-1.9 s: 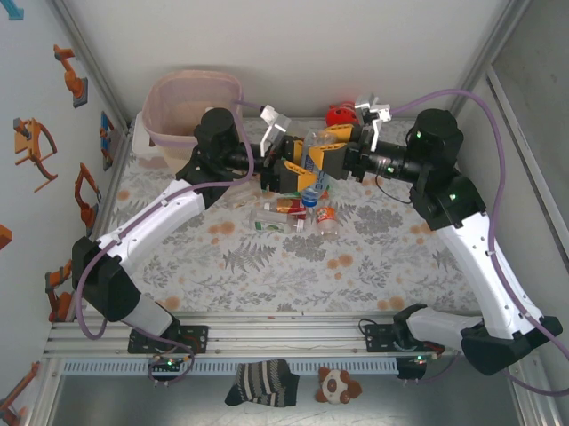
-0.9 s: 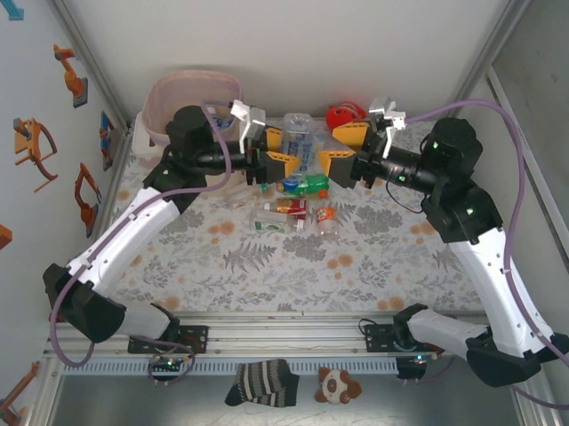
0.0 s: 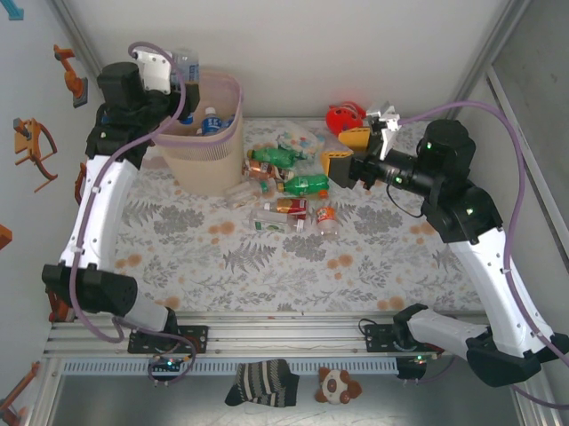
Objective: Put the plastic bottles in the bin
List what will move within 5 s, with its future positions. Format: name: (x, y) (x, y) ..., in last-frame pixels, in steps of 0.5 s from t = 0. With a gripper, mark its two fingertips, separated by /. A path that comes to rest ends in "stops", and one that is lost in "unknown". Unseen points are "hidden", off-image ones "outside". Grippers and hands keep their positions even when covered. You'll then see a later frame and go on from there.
clear bottle with blue cap: (186, 84) (182, 108) hidden hidden hidden (180, 136) (180, 136) hidden hidden hidden (180, 136)
robot's left gripper: (177, 81)/(196, 86) (175, 99)/(191, 102) (179, 123)/(193, 124) (183, 141)/(198, 142) (181, 142)/(200, 144) (176, 126)/(199, 128) (172, 108)/(195, 110) (176, 112)/(200, 114) (201, 144)/(221, 148) (246, 178)/(255, 197) (265, 206)/(267, 226)
robot's right gripper: (322, 156)/(339, 139) (326, 159)/(343, 142) (326, 159)/(344, 143) (326, 160)/(344, 144) (327, 161)/(345, 144) (328, 161)/(346, 145) (328, 163)/(345, 146) (325, 164)/(342, 148) (319, 167)/(336, 152) (319, 169)/(336, 153) (323, 171)/(341, 156)

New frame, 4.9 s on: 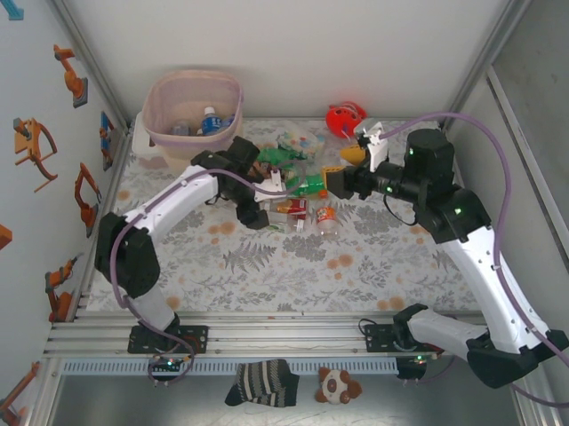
clear bottle with white cap: (276, 223) (276, 223) (276, 223) (276, 223) (276, 223) (274, 213) (263, 185) (236, 135) (211, 97) (197, 103) (182, 110)
robot's left gripper: (264, 202)/(266, 223) (272, 202)/(271, 223) (276, 208)/(275, 227) (277, 218)/(276, 232) (275, 221)/(275, 231) (273, 211)/(273, 221) (262, 185)/(263, 196) (240, 139)/(245, 150) (191, 91)/(203, 98) (166, 74)/(178, 78) (172, 101)/(183, 103)

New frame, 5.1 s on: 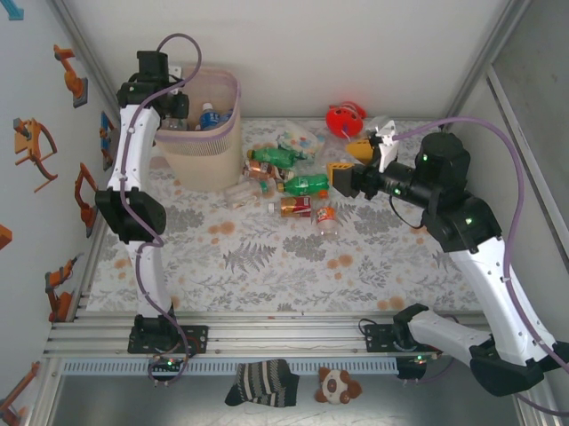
clear bottle with white cap: (179, 111) (181, 117) (184, 124) (184, 127) hidden (189, 130) (189, 130) hidden hidden hidden (188, 129)
robot's left gripper: (171, 106)/(182, 107) (172, 125)/(183, 126) (177, 132)/(189, 133) (179, 137)/(194, 137) (172, 126)/(194, 125) (175, 111)/(189, 111) (192, 122)/(199, 121) (192, 121)/(199, 121) (186, 97)/(195, 97) (227, 118)/(237, 124) (259, 157)/(268, 170)

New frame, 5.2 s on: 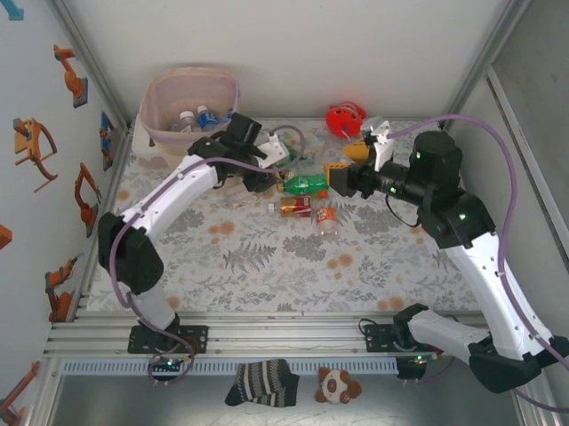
clear bottle with green neck band: (249, 193) (249, 193) (249, 193) (251, 193) (254, 195) (255, 189) (261, 164) (261, 135) (228, 96) (184, 84) (176, 103)
robot's left gripper: (262, 165)/(270, 180) (253, 172)/(262, 192) (247, 174)/(256, 195) (243, 190)/(252, 208) (247, 195)/(254, 207) (248, 191)/(255, 203) (251, 164)/(259, 177) (251, 139)/(261, 152) (215, 98)/(231, 107) (174, 89)/(192, 94) (162, 114)/(179, 118)

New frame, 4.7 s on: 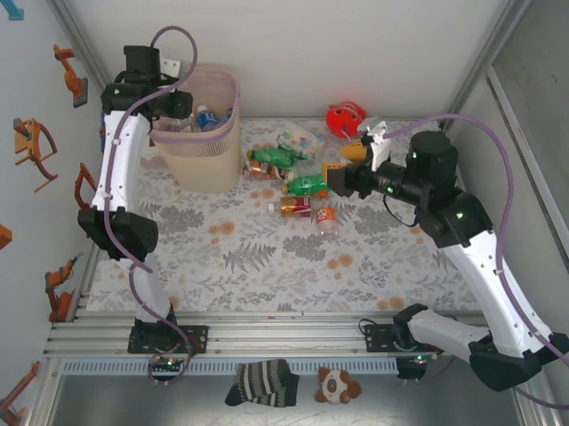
clear bottle with green neck band: (178, 91) (175, 110) (174, 119) hidden (172, 127) stops
robot's left gripper: (168, 100)/(186, 104) (163, 120)/(179, 123) (166, 131)/(182, 134) (164, 126)/(186, 130) (154, 109)/(179, 113) (161, 133)/(184, 138) (169, 169)/(191, 177) (175, 176)/(196, 184) stops
robot's right gripper: (323, 167)/(340, 152) (324, 168)/(341, 153) (324, 169)/(341, 154) (324, 168)/(342, 153) (323, 166)/(340, 152) (319, 161)/(338, 150) (319, 163)/(340, 159) (317, 186)/(337, 185) (314, 206)/(334, 205) stops

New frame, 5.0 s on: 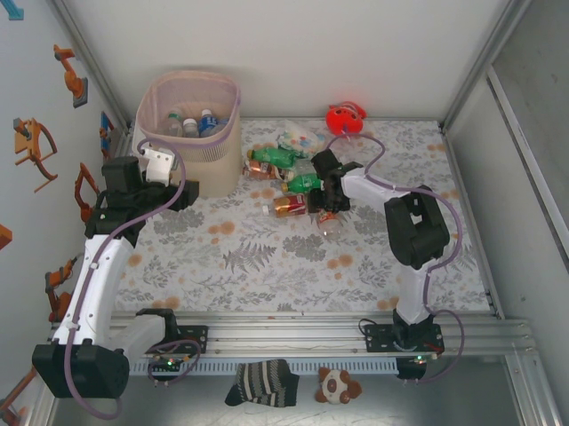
clear bottle with orange cap: (328, 218) (330, 219) (330, 191) (330, 163) (312, 160) (304, 171) (304, 173) (300, 170) (295, 167) (271, 144) (233, 110)
robot's left gripper: (172, 175)/(195, 183) (173, 175)/(195, 183) (205, 168)/(223, 180) (262, 163)/(274, 182) (295, 169)/(301, 199) (309, 170)/(310, 196) (311, 175)/(311, 197) (310, 176)/(310, 196) (304, 173)/(305, 191) (272, 144)/(281, 157) (228, 110)/(241, 113)
robot's right gripper: (315, 208)/(334, 207) (318, 209)/(335, 208) (323, 176)/(341, 176) (320, 153)/(336, 150) (305, 160)/(314, 147) (296, 176)/(300, 157) (298, 177)/(303, 157) (297, 180)/(303, 155) (314, 174)/(326, 148) (319, 172)/(333, 147) (319, 172)/(333, 147)

